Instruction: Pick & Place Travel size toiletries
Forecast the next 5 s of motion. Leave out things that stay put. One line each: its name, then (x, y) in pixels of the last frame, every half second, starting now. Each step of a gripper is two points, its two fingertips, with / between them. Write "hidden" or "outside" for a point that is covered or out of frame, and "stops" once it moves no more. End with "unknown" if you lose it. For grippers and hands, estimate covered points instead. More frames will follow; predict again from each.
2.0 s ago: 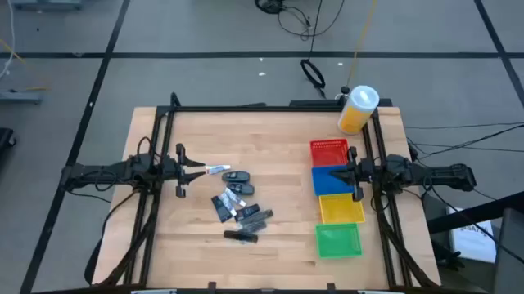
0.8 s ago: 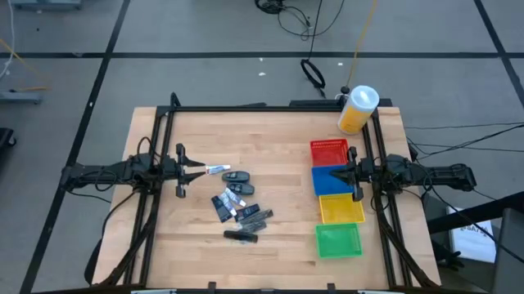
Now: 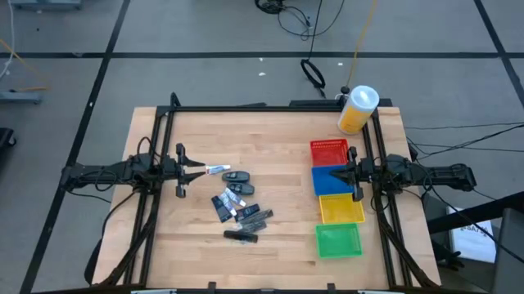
dark navy tube: (247, 212) (247, 212) (247, 212) (247, 212) (247, 212) (247, 212) (247, 212) (258, 208) (315, 200) (332, 207) (334, 207)
robot's left gripper: (206, 165)/(206, 172) (194, 159)/(192, 166) (225, 164)/(225, 171) (226, 146)/(228, 153) (227, 157)/(229, 163) (233, 172)/(234, 178) (237, 178)/(239, 183) stops
robot's right gripper: (328, 175)/(328, 175) (332, 171)/(332, 171) (326, 170)/(326, 170) (303, 177)/(303, 177) (267, 184)/(267, 183) (257, 212)/(256, 199) (252, 213)/(250, 203) (259, 208)/(259, 202) (328, 195)/(329, 189) (341, 210)/(342, 204) (339, 207)/(342, 197)

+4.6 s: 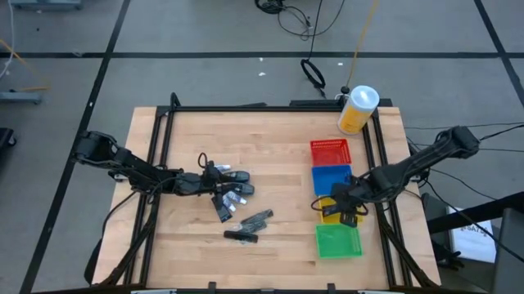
plastic-wrapped black comb: (256, 217) (256, 217) (256, 217) (256, 217) (257, 217) (258, 215) (257, 214) (258, 211) (259, 209) (262, 209) (271, 207)
plastic-wrapped black comb: (251, 228) (251, 228) (251, 228) (251, 228) (253, 227) (258, 225) (256, 225) (258, 226) (259, 227) (260, 227) (265, 226)
dark grey bottle: (241, 189) (241, 189) (241, 189) (241, 189) (241, 188) (242, 184) (242, 185) (244, 183) (245, 181) (246, 181) (249, 178)
small white toothpaste tube: (235, 197) (235, 197) (235, 197) (235, 197) (236, 196) (239, 193) (242, 193) hidden hidden (252, 192) (255, 191)
robot's left gripper: (238, 179)/(239, 185) (238, 179)/(240, 184) (239, 182)/(240, 188) (242, 219)/(241, 226) (249, 226)/(249, 227) (255, 222)/(254, 222) (245, 217)/(245, 217) (252, 213)/(252, 214) (258, 200)/(258, 200) (256, 211)/(256, 211) (270, 209)/(270, 209)
robot's right gripper: (338, 210)/(339, 204) (337, 207)/(340, 196) (296, 207)/(296, 197) (275, 212)/(277, 204) (268, 217)/(270, 210) (269, 215)/(271, 209) (269, 215)/(271, 209) (269, 215)/(271, 209) (273, 213)/(276, 208) stops

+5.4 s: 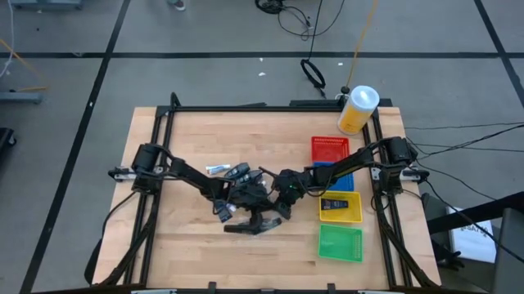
plastic-wrapped black comb: (273, 207) (293, 203) (316, 214) (336, 234) stops
dark grey bottle: (237, 171) (237, 171) (237, 171) (237, 171) (237, 171) (237, 171) (237, 171) (237, 171) (243, 168) (263, 166) (296, 166)
robot's left gripper: (268, 210)/(268, 210) (260, 203)/(260, 203) (263, 198)/(263, 198) (265, 197)/(265, 198) (266, 200)/(266, 200) (248, 201)/(248, 201) (227, 173)/(231, 180) (236, 163)/(242, 174) (240, 163)/(244, 172) (271, 172)/(272, 182) (316, 171)/(315, 182)
robot's right gripper: (275, 208)/(276, 207) (287, 192)/(288, 192) (325, 238)/(325, 238) (343, 245)/(343, 245) (332, 238)/(333, 230) (295, 223)/(295, 213) (275, 224)/(276, 211) (280, 220)/(282, 207) (284, 214)/(286, 202) (305, 196)/(307, 183) (320, 187)/(321, 174)

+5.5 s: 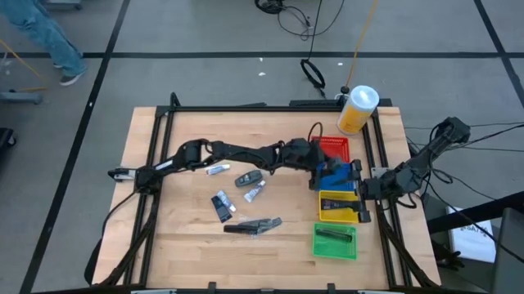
small white toothpaste tube: (255, 191) (255, 191) (255, 191) (255, 191) (255, 191) (255, 191) (255, 191) (260, 188) (285, 170) (303, 160) (316, 154)
robot's left gripper: (335, 161)/(336, 172) (329, 164)/(329, 175) (329, 164)/(330, 177) (302, 164)/(301, 175) (267, 163)/(269, 171) (249, 162)/(252, 168) (239, 159)/(243, 164) stops
robot's right gripper: (334, 200)/(332, 185) (331, 197)/(330, 183) (331, 197)/(329, 183) (325, 196)/(324, 183) (309, 191)/(309, 180) (281, 194)/(281, 182) (262, 198)/(258, 185) (260, 190)/(258, 184) (281, 185)/(280, 183) (330, 149)/(331, 148) (330, 152)/(333, 146)

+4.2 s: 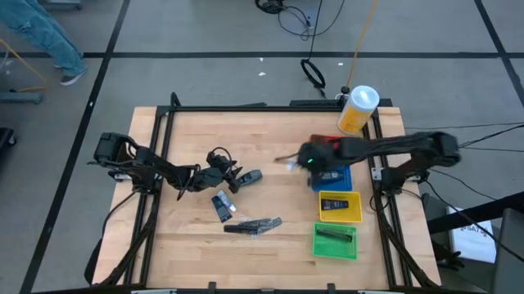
dark grey bottle: (249, 178) (249, 178) (249, 178) (249, 178) (249, 178) (249, 178) (249, 178) (259, 185) (274, 191) (281, 190) (300, 185)
small white toothpaste tube: (295, 163) (308, 157) (322, 151) (330, 148) stops
robot's left gripper: (239, 162)/(243, 167) (239, 161)/(243, 166) (239, 161)/(243, 166) (241, 161)/(245, 166) (241, 162)/(246, 167) (249, 168)/(252, 175) (244, 169)/(250, 186) (258, 181)/(260, 189) (278, 187)/(279, 198) (282, 185)/(283, 197) (280, 175)/(279, 196)
robot's right gripper: (307, 162)/(307, 161) (330, 151)/(330, 149) (329, 150)/(334, 142) (305, 175)/(306, 167) (284, 199)/(285, 192) (281, 195)/(282, 190) (281, 195)/(282, 190) (280, 194)/(281, 185) (281, 200)/(281, 182) (281, 195)/(282, 185) (295, 192)/(295, 182)

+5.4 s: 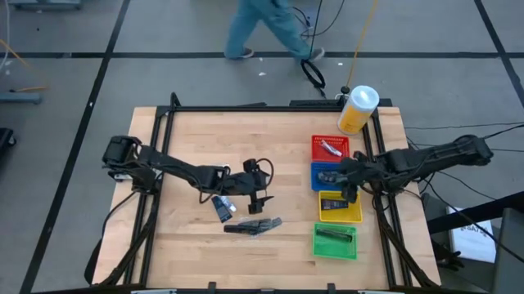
small white toothpaste tube: (218, 169) (218, 169) (218, 169) (218, 169) (218, 169) (219, 169) (225, 171) (227, 171) (233, 173) (241, 175) (261, 188)
robot's left gripper: (271, 175)/(274, 195) (271, 180)/(274, 199) (246, 168)/(252, 182) (221, 156)/(229, 167) (210, 157)/(218, 165) (211, 164)/(217, 171) (222, 170)/(224, 172) (229, 170)/(230, 172) (224, 169)/(230, 176) (238, 176)/(238, 177) (261, 189)/(261, 189)
robot's right gripper: (336, 184)/(339, 175) (331, 185)/(335, 173) (311, 181)/(314, 165) (279, 191)/(281, 174) (262, 201)/(263, 184) (262, 201)/(263, 184) (262, 201)/(263, 185) (262, 201)/(263, 185) (263, 201)/(264, 185) (264, 201)/(264, 184) (266, 190)/(267, 176)

